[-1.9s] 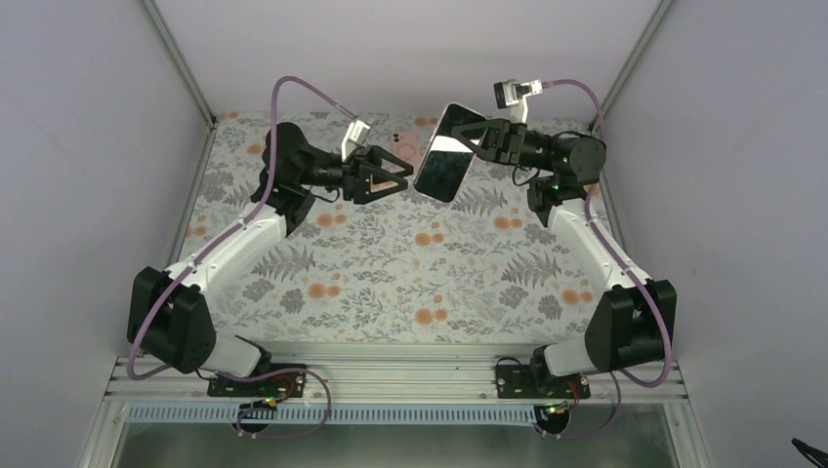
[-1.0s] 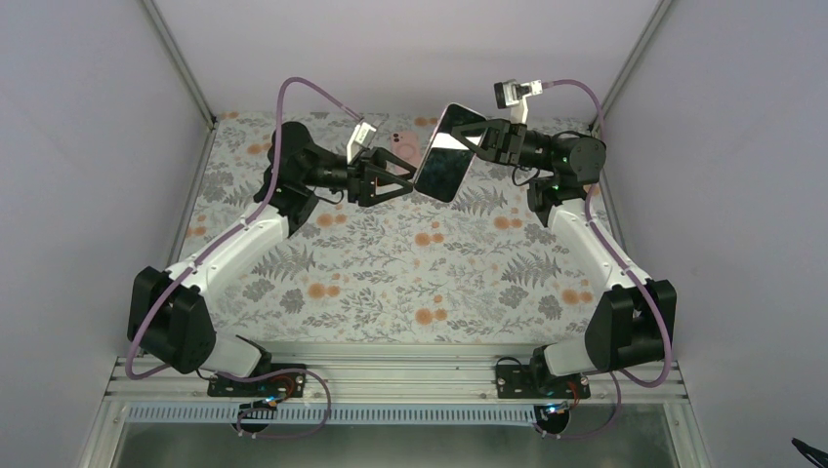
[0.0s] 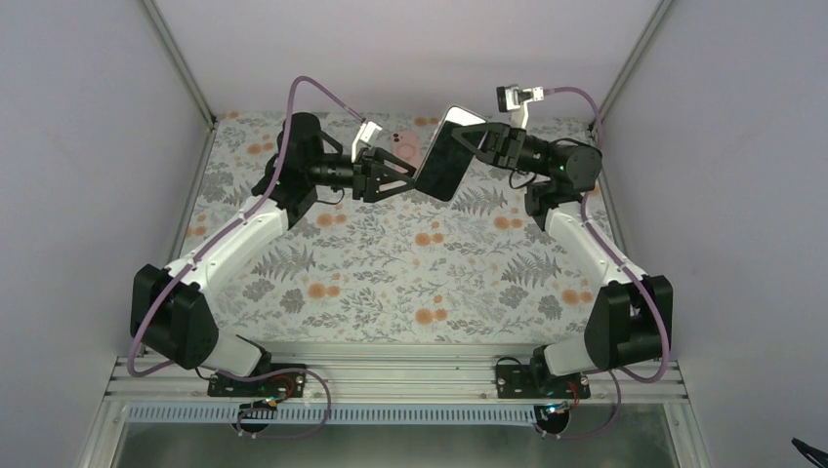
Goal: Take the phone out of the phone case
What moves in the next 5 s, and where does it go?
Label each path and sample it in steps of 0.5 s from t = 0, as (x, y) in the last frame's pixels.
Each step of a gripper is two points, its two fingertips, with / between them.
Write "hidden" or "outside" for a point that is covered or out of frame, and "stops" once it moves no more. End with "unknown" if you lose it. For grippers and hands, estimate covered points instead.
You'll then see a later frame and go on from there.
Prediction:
black phone: (450, 154) (430, 164) (419, 174) (415, 181) (413, 174) (403, 158) (384, 148) (376, 150) stops
clear phone case: (450, 154) (430, 164) (419, 174) (415, 181) (413, 174) (403, 158) (384, 148) (376, 150) stops
robot's left gripper: (414, 171)/(414, 182) (410, 170)/(410, 179) (411, 174)/(410, 183) (413, 185)/(412, 191) (408, 183)/(408, 184) (398, 165)/(398, 165) (380, 158)/(382, 156) (376, 159)/(377, 157) stops
robot's right gripper: (451, 133)/(450, 133) (431, 144)/(430, 144) (411, 156)/(410, 156) (407, 167)/(407, 166) (403, 158)/(403, 158) (426, 129)/(427, 130) (411, 136)/(429, 119) (371, 182)/(394, 152) (369, 182)/(388, 154) (372, 175)/(389, 151) (375, 175)/(389, 154)

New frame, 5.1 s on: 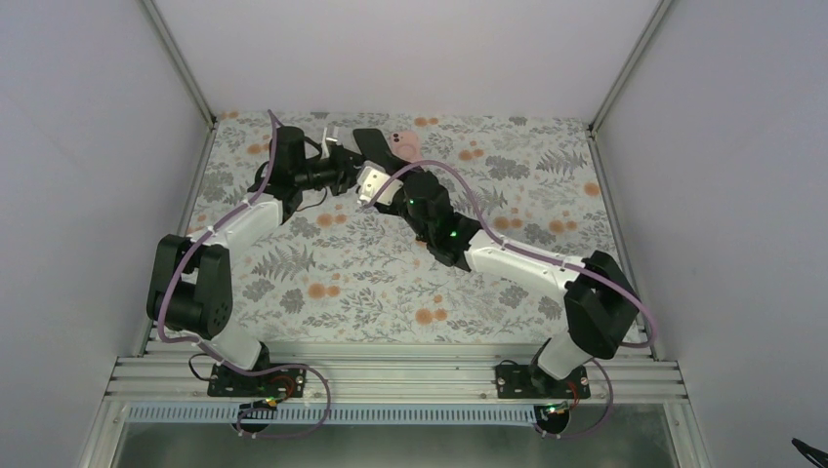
black phone: (376, 154) (375, 154) (378, 154) (390, 144) (406, 153) hidden hidden (430, 225) stops
clear phone case: (376, 154) (375, 154) (372, 159) (368, 164) (361, 165) (350, 162) (346, 162) (345, 162) (342, 164) (346, 178) (361, 199)
robot's left gripper: (376, 165)/(377, 162) (376, 163)/(376, 161) (374, 167)/(375, 164) (371, 172)/(372, 170) (360, 173)/(362, 171) (348, 168)/(350, 167) (346, 168)/(347, 166) (344, 169)/(346, 167) (342, 168)/(344, 167) (342, 178)/(344, 177) (360, 206)/(361, 205)
robot's right gripper: (375, 174)/(389, 152) (377, 168)/(381, 159) (379, 165)/(380, 163) (401, 144)/(402, 142) (420, 163)/(422, 161) (434, 197)/(435, 195) (429, 217)/(429, 216) (422, 230)/(424, 226) (415, 242)/(417, 236) (406, 234)/(418, 212) (450, 222)/(466, 202)

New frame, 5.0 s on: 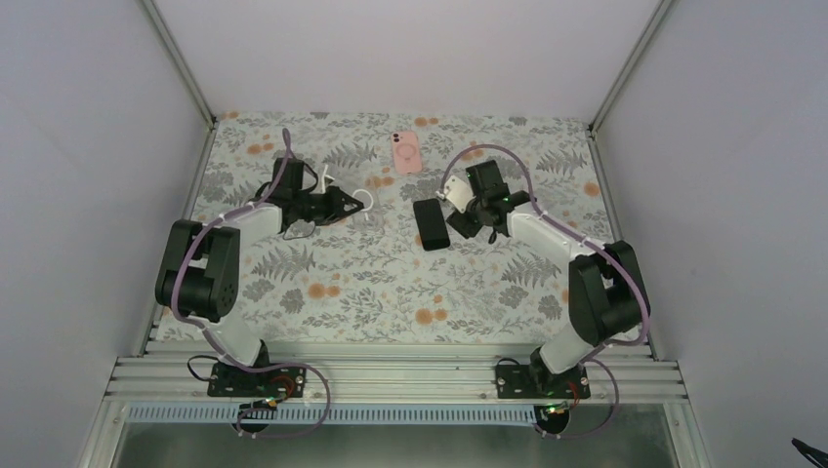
clear phone case: (362, 200) (374, 215) (379, 215) (383, 218) stops
robot's left gripper: (361, 207)/(362, 206) (372, 221)/(374, 220) (378, 222)/(379, 221) (382, 223)/(385, 222) (377, 223)/(387, 219) (368, 220)/(383, 214) (366, 217)/(382, 212) (357, 195)/(379, 190) (345, 186)/(367, 181) stops
robot's right gripper: (452, 222)/(467, 201) (459, 235)/(472, 216) (446, 236)/(457, 217) (440, 238)/(452, 218) (445, 225)/(458, 205) (442, 216)/(455, 197) (438, 216)/(451, 196) (421, 167)/(448, 142) (407, 166)/(435, 149) (396, 168)/(425, 153) (394, 168)/(422, 156)

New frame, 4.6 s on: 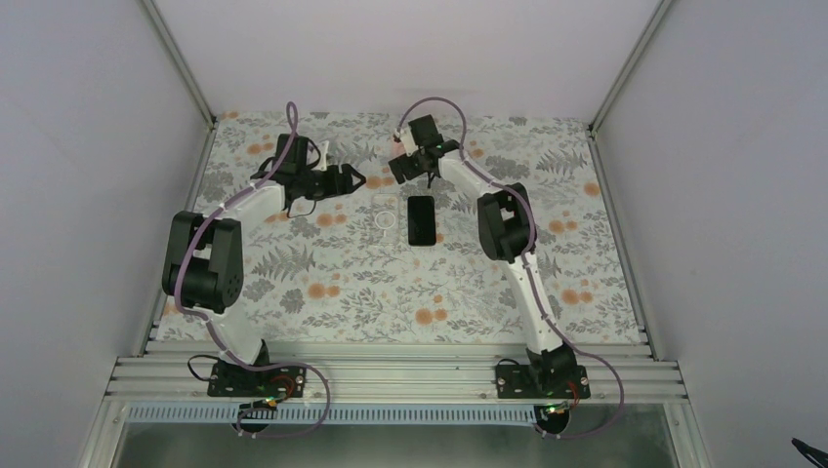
phone in pink case: (406, 151) (405, 154) (423, 161) (458, 177) (476, 197) (494, 218) (497, 221) (496, 220) (486, 215) (452, 228) (415, 247)
robot's left gripper: (342, 185)/(365, 180) (340, 185)/(362, 179) (339, 186)/(361, 180) (339, 186)/(361, 180) (340, 183)/(361, 177) (340, 184)/(362, 177) (339, 184)/(361, 177) (341, 183)/(363, 178) (347, 170)/(370, 177) (353, 164)/(367, 206) (368, 212)/(354, 258)
robot's right gripper: (394, 171)/(422, 157) (398, 167)/(422, 157) (418, 176)/(440, 166) (466, 200)/(488, 190) (498, 243)/(520, 230) (494, 240)/(520, 223) (488, 233)/(510, 219) (487, 232)/(507, 220) (478, 223)/(496, 209) (442, 239)/(452, 221) (412, 260)/(414, 238)

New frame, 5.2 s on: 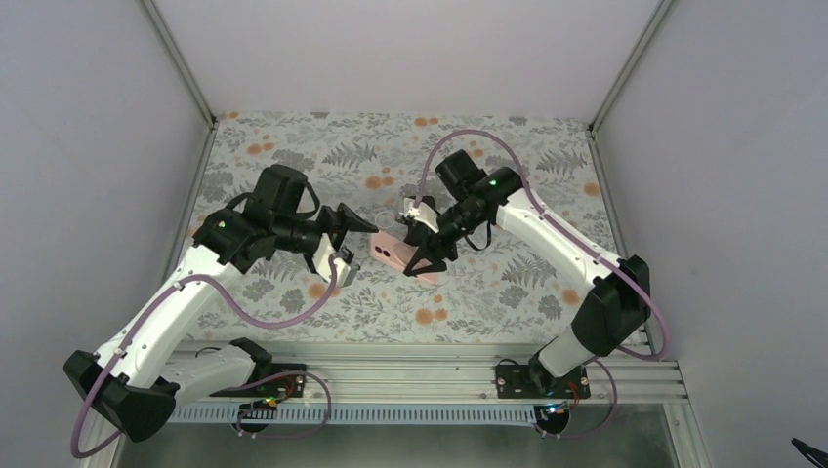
phone in pink case: (405, 257) (399, 269) (395, 278) (396, 272) (398, 255) (399, 252) (403, 188) (408, 149) (408, 141) (407, 141) (407, 155)
robot's left gripper: (376, 229)/(359, 266) (377, 259)/(372, 266) (377, 265)/(374, 269) (379, 258)/(377, 263) (382, 240)/(381, 244) (384, 206)/(380, 231) (355, 125)/(369, 170) (364, 123)/(375, 161) (393, 148)/(393, 173) (401, 155)/(401, 162) (400, 169)/(400, 173)
robot's right gripper: (405, 272)/(405, 247) (400, 287)/(396, 261) (405, 277)/(401, 238) (406, 274)/(407, 244) (401, 267)/(404, 251) (401, 255)/(402, 252) (408, 187)/(410, 185) (415, 149)/(415, 146) (413, 147)/(413, 145) (411, 146)/(411, 144) (413, 156)/(413, 150)

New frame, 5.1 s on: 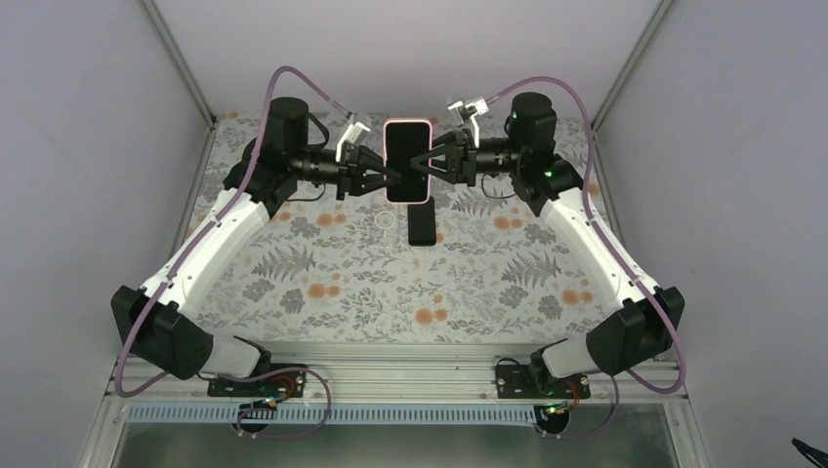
phone in pink case: (408, 160) (410, 169) (420, 150) (422, 139) (424, 135) (425, 133) (422, 137) (416, 143) (412, 149) stops
robot's right gripper: (412, 162)/(412, 156) (407, 173)/(407, 171) (417, 152)/(417, 151) (419, 140)/(419, 139) (421, 138)/(420, 137) (421, 137)/(421, 135) (419, 138)/(419, 137) (411, 148)/(410, 147) (407, 156)/(406, 154) (406, 158)/(406, 156) (419, 159)/(417, 154)

